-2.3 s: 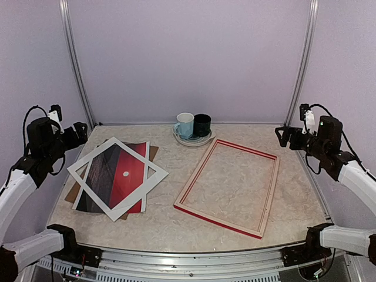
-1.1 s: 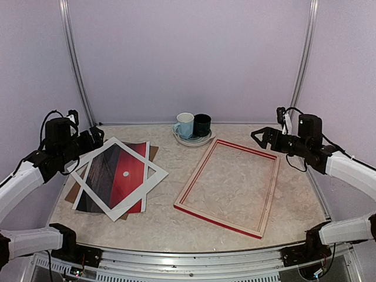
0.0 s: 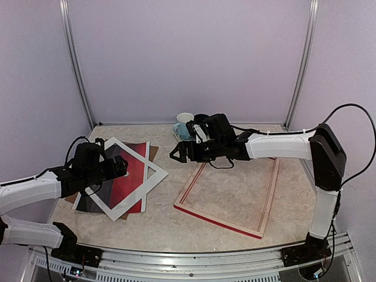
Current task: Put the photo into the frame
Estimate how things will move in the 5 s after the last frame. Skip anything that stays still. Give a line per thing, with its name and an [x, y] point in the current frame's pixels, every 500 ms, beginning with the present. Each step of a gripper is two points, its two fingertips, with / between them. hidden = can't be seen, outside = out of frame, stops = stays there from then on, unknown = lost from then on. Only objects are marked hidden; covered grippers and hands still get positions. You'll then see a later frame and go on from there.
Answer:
robot's left gripper: [107, 169]/[127, 163] [113, 179]/[132, 173] [116, 183]/[135, 176] [119, 186]/[137, 180] [120, 190]/[138, 183] [124, 193]/[142, 188] stops
robot's right gripper: [170, 156]/[188, 157] [158, 172]/[175, 172] [152, 178]/[169, 178] [150, 180]/[168, 181] [150, 182]/[168, 183] [148, 182]/[166, 184] [145, 184]/[163, 187] [148, 183]/[163, 189] [146, 181]/[157, 189] [148, 184]/[155, 188] [151, 187]/[152, 187]

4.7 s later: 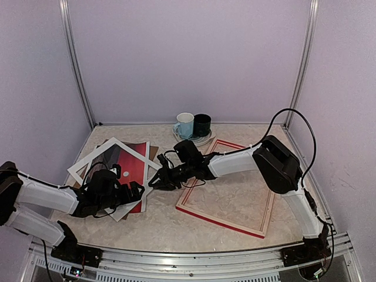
clear glazing sheet: [116, 173] [117, 173] [119, 174] [124, 168] [129, 166] [145, 162] [171, 166] [196, 169] [219, 172] [230, 175] [232, 177]
white mat board: [116, 173] [116, 174] [116, 174] [124, 170] stops
robot's left gripper: [126, 194]/[144, 188] [125, 194]/[143, 188] [118, 174]/[134, 167] [113, 174]/[130, 166] [108, 173]/[124, 164] [105, 174]/[121, 165] [105, 175]/[123, 166] [108, 174]/[125, 165] [111, 174]/[128, 165] [116, 173]/[133, 165] [131, 170]/[150, 163]
robot's right gripper: [150, 186]/[153, 188] [153, 188]/[153, 188] [154, 189]/[154, 189] [157, 177]/[157, 177] [160, 175]/[160, 175] [173, 172]/[173, 172] [196, 182]/[196, 182] [215, 191]/[215, 191] [237, 195]/[237, 195] [247, 199]/[247, 199] [247, 205]/[247, 205]

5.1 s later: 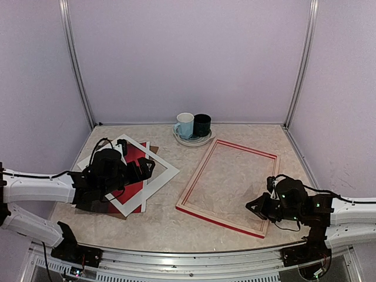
robot's left gripper: [135, 170]/[154, 163] [153, 172]/[172, 168] [156, 171]/[176, 167] [157, 172]/[177, 168] [158, 172]/[177, 168] [159, 173]/[179, 170] [162, 175]/[182, 171] [162, 174]/[182, 170] [162, 174]/[182, 170] [162, 176]/[182, 172] [168, 173]/[189, 170]
robot's right gripper: [247, 206]/[247, 206] [250, 208]/[250, 208] [250, 213]/[250, 213] [253, 215]/[253, 215] [254, 217]/[254, 217] [253, 217]/[253, 217] [253, 217]/[253, 217] [251, 216]/[254, 218] [251, 214]/[261, 221] [255, 211]/[266, 220] [260, 207]/[274, 216]

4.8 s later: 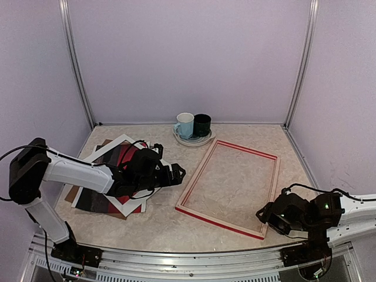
clear glazing sheet: [234, 182] [234, 182] [234, 182] [234, 182] [234, 182] [234, 184] [234, 186] [233, 187] [230, 188] stops
red wooden picture frame: [234, 182] [234, 182] [234, 182] [234, 182] [234, 182] [234, 184] [234, 186] [233, 187] [230, 188] stops
robot's left gripper: [164, 176]/[185, 172] [176, 169]/[196, 167] [180, 173]/[199, 171] [185, 177]/[203, 175] [190, 181]/[207, 179] [191, 194]/[209, 193] [190, 204]/[208, 204] [190, 209]/[209, 210] [186, 210]/[205, 212] [174, 180]/[195, 179] [172, 179]/[190, 180]
robot's right gripper: [257, 213]/[268, 221] [268, 190]/[285, 202] [269, 176]/[286, 188] [264, 172]/[281, 183] [261, 173]/[277, 183] [260, 171]/[277, 181] [260, 172]/[276, 181] [258, 171]/[274, 180] [254, 169]/[269, 177] [254, 165]/[271, 172] [255, 166]/[270, 172]

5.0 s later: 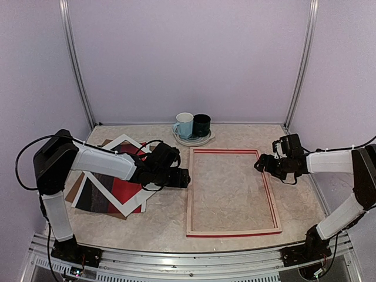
robot's right gripper: [255, 166]/[270, 172] [254, 168]/[269, 174] [254, 169]/[268, 174] [252, 169]/[266, 174] [250, 171]/[263, 176] [257, 166]/[273, 172] [254, 173]/[269, 178] [251, 173]/[265, 178] stops

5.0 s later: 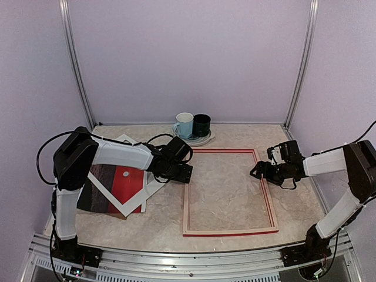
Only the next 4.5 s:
robot's left gripper: [173, 174]/[189, 177] [178, 175]/[188, 177] [176, 173]/[187, 175] [176, 157]/[186, 159] [175, 158]/[186, 161] [176, 159]/[186, 161] [177, 160]/[186, 161] [180, 161]/[187, 163] [182, 162]/[189, 163] [178, 159]/[188, 161]

